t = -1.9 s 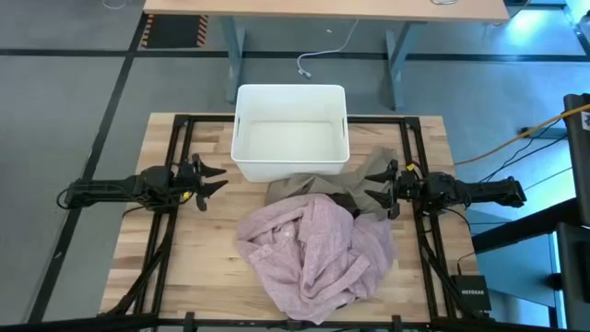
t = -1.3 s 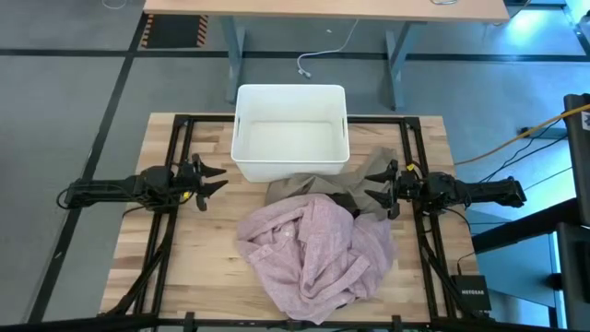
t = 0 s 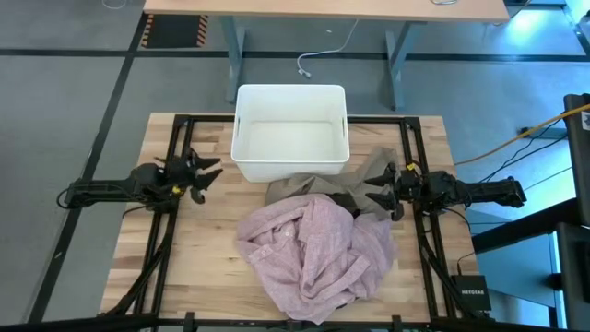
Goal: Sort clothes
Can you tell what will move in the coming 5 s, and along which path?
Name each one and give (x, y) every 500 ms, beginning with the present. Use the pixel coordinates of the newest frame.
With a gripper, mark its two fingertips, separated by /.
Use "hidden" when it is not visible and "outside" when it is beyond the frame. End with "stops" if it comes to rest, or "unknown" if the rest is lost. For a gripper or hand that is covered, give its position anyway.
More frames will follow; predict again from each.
pink shirt: (315, 255) (315, 255) (315, 255) (315, 255) (315, 255) (315, 255) (315, 255) (315, 253) (315, 245) (320, 204) (341, 94)
left gripper: (221, 160)/(223, 170) (188, 143)/(192, 153) (209, 148)/(209, 160) (219, 148)/(218, 160) stops
right gripper: (363, 181)/(365, 194) (371, 181)/(375, 195) (359, 181)/(363, 197) (343, 219)/(349, 239) (336, 220)/(343, 238) (328, 221)/(336, 237) (321, 221)/(330, 236) (322, 216)/(326, 221) (327, 186)/(330, 191) (343, 129)/(344, 134) (363, 72)/(365, 78)

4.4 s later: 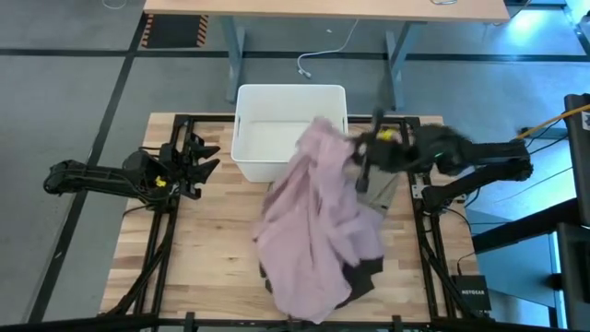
pink shirt: (315, 226) (337, 116) (307, 101) (291, 128) (296, 135) stops
left gripper: (220, 148)/(220, 160) (221, 148)/(221, 160) (222, 148)/(221, 160) (222, 148)/(221, 160) (219, 146)/(218, 158) (213, 143)/(213, 156) stops
right gripper: (339, 140)/(340, 146) (359, 84)/(361, 89) (318, 66)/(320, 72) (298, 84)/(300, 89) (311, 107)/(316, 116) (326, 132)/(334, 148) (335, 195)/(347, 213) (331, 237)/(342, 253) (344, 238)/(354, 256) (356, 229)/(362, 246) (358, 228)/(362, 236)

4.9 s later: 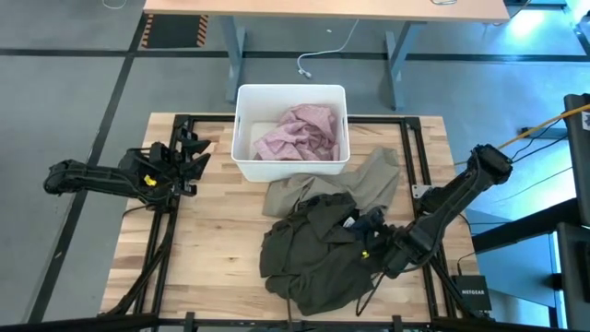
navy blue garment: (360, 228) (361, 228) (363, 223) (359, 197) (354, 166) (335, 126) (317, 114) (312, 130) (319, 145) stops
right gripper: (358, 228)/(362, 236) (359, 229)/(362, 234) (362, 222)/(365, 227) (367, 189)/(369, 193) (369, 146)/(371, 151) (356, 96)/(358, 101) (329, 84)/(332, 89) (319, 107)/(322, 111) (326, 126)/(335, 136) (329, 131)/(340, 147) (322, 198)/(334, 213)

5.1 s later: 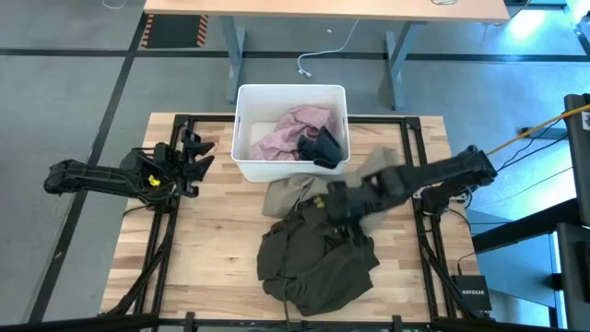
dark olive garment: (315, 257) (315, 257) (315, 257) (313, 253) (311, 249) (313, 223) (316, 192) (319, 161) (328, 114) (311, 155) (309, 159)
right gripper: (320, 221)/(332, 236) (323, 234)/(337, 252) (320, 239)/(333, 257) (314, 237)/(323, 250) (312, 233)/(316, 239) (320, 199)/(323, 204) (330, 157)/(333, 162) (341, 115)/(343, 121) (335, 57)/(336, 63) (296, 101)/(299, 106) (336, 107)/(347, 123)

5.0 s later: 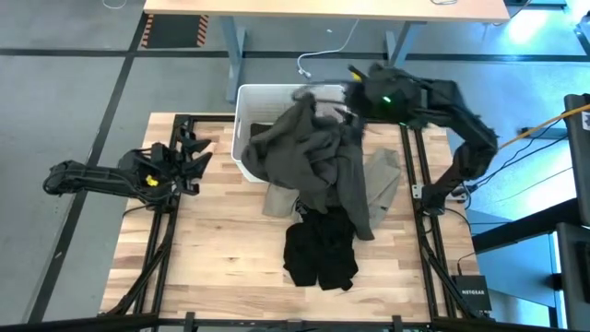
right gripper: (336, 107)/(347, 123) (355, 157)/(361, 177) (339, 193)/(352, 207) (337, 196)/(348, 203) (336, 185)/(341, 188) (329, 162)/(333, 166) (321, 144)/(326, 147) (324, 122)/(333, 129) (327, 149)/(338, 163) (331, 189)/(344, 200) (337, 205)/(350, 210)

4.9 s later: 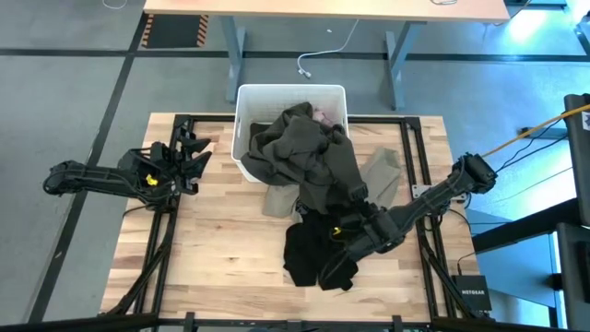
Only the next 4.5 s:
dark olive garment: (303, 158) (303, 158) (302, 156) (299, 154) (299, 154) (299, 154) (299, 154) (298, 153) (298, 153) (294, 149)
right gripper: (336, 206)/(351, 211) (341, 205)/(347, 207) (333, 179)/(338, 183) (322, 133)/(327, 137) (325, 120)/(333, 127) (341, 134)/(351, 148) (328, 194)/(338, 209) (319, 193)/(329, 205) (315, 192)/(322, 200) (315, 161)/(318, 166)

